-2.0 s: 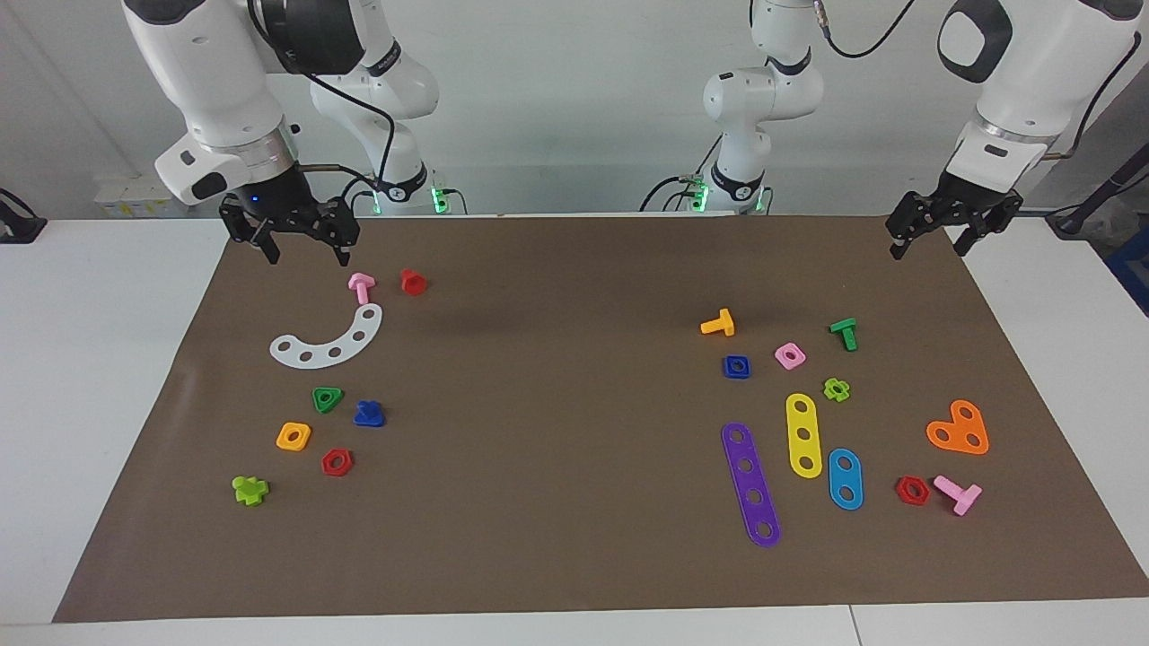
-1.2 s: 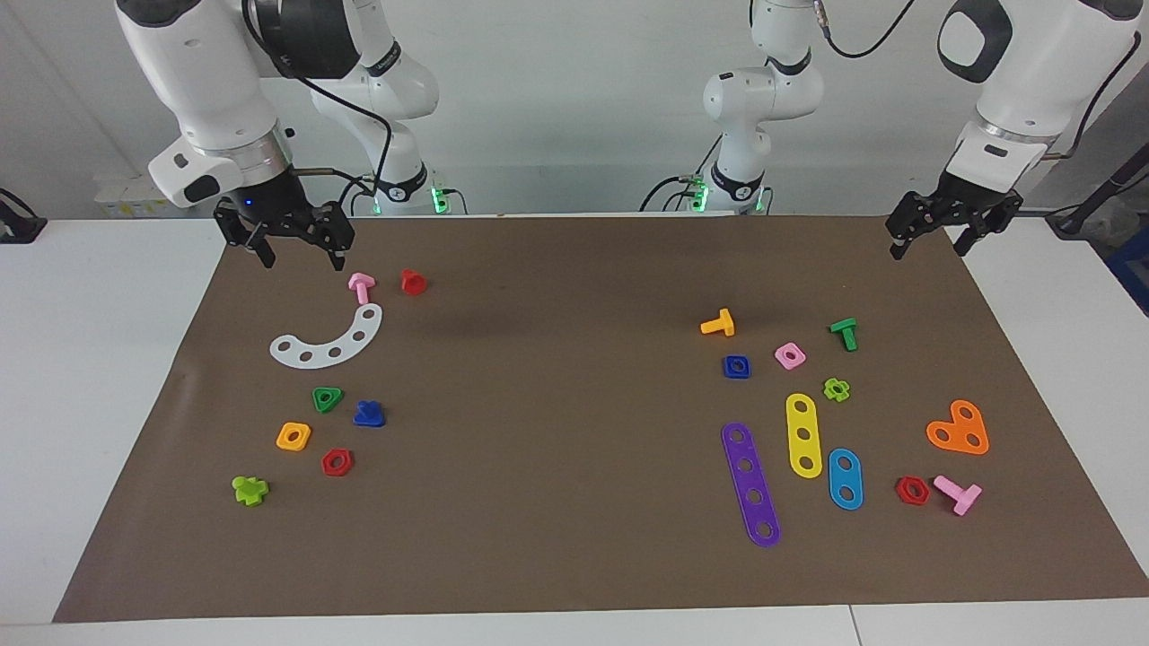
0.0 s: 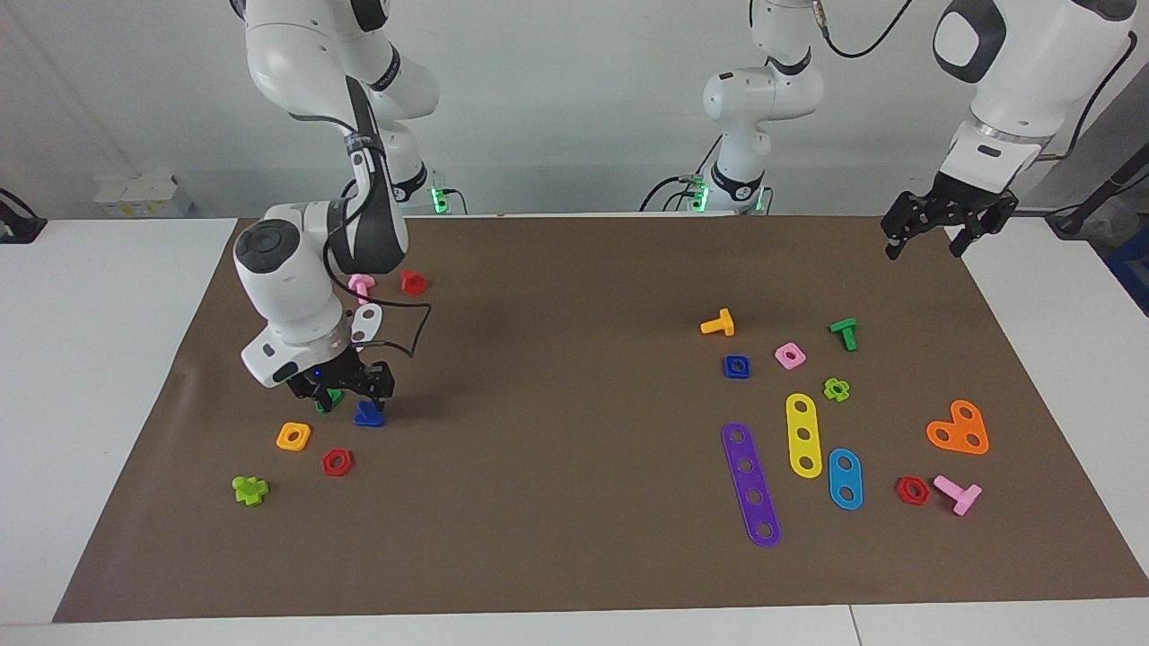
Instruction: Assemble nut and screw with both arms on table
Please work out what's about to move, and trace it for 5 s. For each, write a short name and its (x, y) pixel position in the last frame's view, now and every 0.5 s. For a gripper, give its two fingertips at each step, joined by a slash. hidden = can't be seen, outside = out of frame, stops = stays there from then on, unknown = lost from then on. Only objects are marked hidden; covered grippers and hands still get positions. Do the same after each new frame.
blue screw: (370, 415) (370, 415) (370, 415) (450, 397) (533, 366) (552, 359) (562, 361) stops
blue square nut: (736, 366) (736, 366) (736, 366) (736, 366) (736, 366) (737, 365) (725, 364) (658, 354) (583, 337) (561, 337) (566, 338)
robot's left gripper: (895, 254)/(955, 251) (841, 269)/(897, 269) (776, 347)/(825, 345) (721, 365)/(765, 368) (717, 367)/(757, 373) (728, 367)/(752, 371) (725, 367)/(748, 368) (632, 353)/(655, 351) (551, 335)/(574, 333) (545, 346)/(569, 344) (551, 336)/(574, 334)
robot's right gripper: (332, 409)/(380, 409) (345, 410)/(387, 408) (361, 413)/(372, 412) (433, 397)/(444, 397) (529, 362)/(539, 363) (550, 350)/(562, 351) (530, 339)/(578, 344) (420, 330)/(474, 337) (316, 284)/(376, 290) (276, 255)/(338, 262) (281, 263)/(344, 267)

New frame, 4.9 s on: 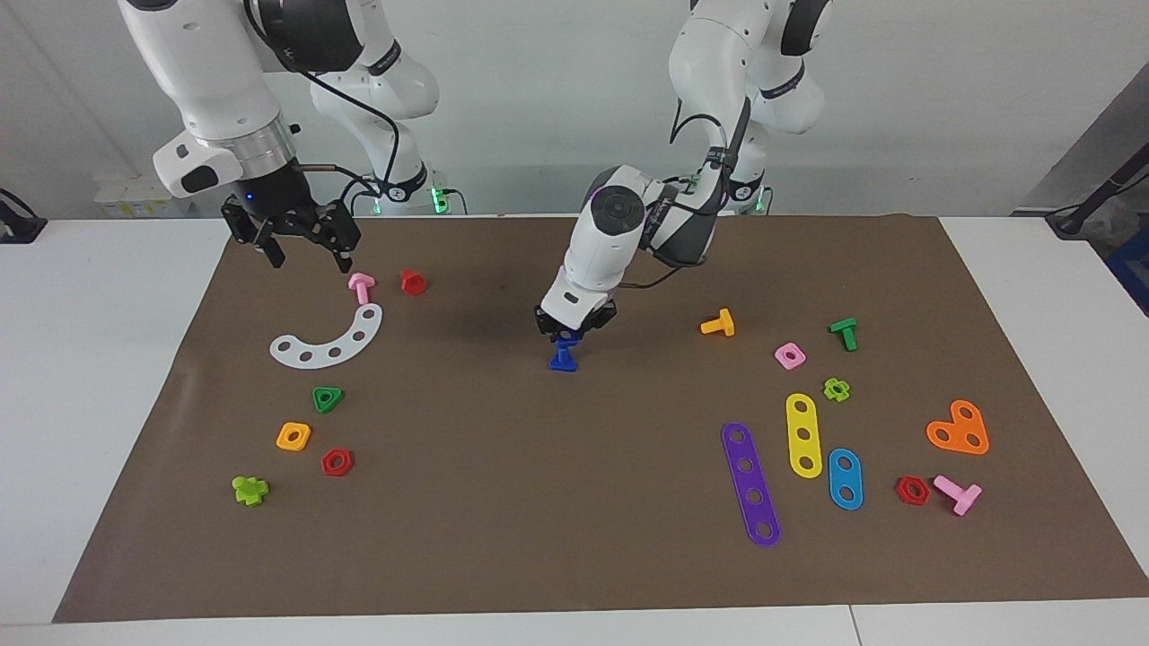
robot's left gripper: (551, 337)/(574, 335) (555, 345)/(579, 342) (554, 356)/(577, 353) (550, 349)/(572, 346) (550, 347)/(572, 344) (537, 343)/(578, 338) (578, 346)/(627, 337) (760, 323)/(812, 318) (935, 269)/(988, 265) (903, 236)/(963, 236) (871, 228)/(932, 226)

